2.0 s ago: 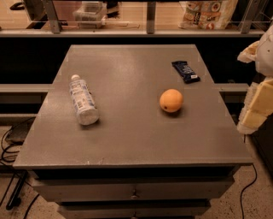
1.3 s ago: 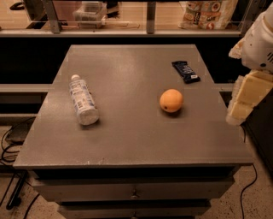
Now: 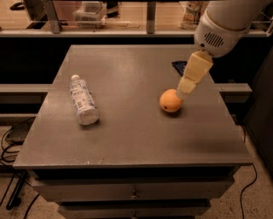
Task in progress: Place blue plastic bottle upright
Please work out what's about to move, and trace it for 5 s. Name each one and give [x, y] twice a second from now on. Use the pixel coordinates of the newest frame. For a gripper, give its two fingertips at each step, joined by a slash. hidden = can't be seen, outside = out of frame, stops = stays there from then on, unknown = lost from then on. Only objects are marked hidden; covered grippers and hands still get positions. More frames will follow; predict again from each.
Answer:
robot gripper with yellow fingers: [180, 95]/[197, 46] [155, 89]/[181, 50] [131, 82]/[164, 53] [110, 78]/[147, 50] [99, 75]/[139, 53] [87, 78]/[129, 57] [76, 81]/[120, 62] [65, 83]/[112, 65] [54, 86]/[103, 68] [58, 94]/[102, 76] [70, 99]/[99, 82]

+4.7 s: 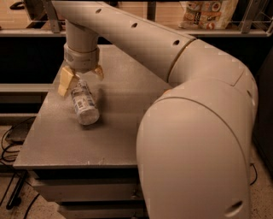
clear plastic bottle with blue and white label: [84, 101] [89, 98] [91, 92] [90, 80] [88, 71] [86, 64] [84, 63] [75, 64] [67, 65] [62, 66] [64, 67]
robot gripper with yellow fingers: [62, 97]/[102, 79] [74, 101]/[98, 84] [77, 95]/[95, 82] [73, 81]/[89, 68] [70, 72]/[85, 58] [69, 67]/[82, 53] [68, 67]/[80, 51] [60, 71]/[68, 48] [53, 74]/[56, 45] [48, 74]/[51, 45] [49, 74]/[54, 45]

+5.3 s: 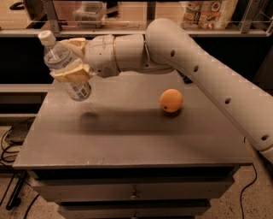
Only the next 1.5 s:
clear plastic bottle with blue and white label: [67, 68] [72, 73] [75, 80] [77, 85]
robot gripper with yellow fingers: [51, 74]/[58, 46] [57, 77]/[67, 50] [60, 84]/[72, 58] [61, 89]/[75, 63]

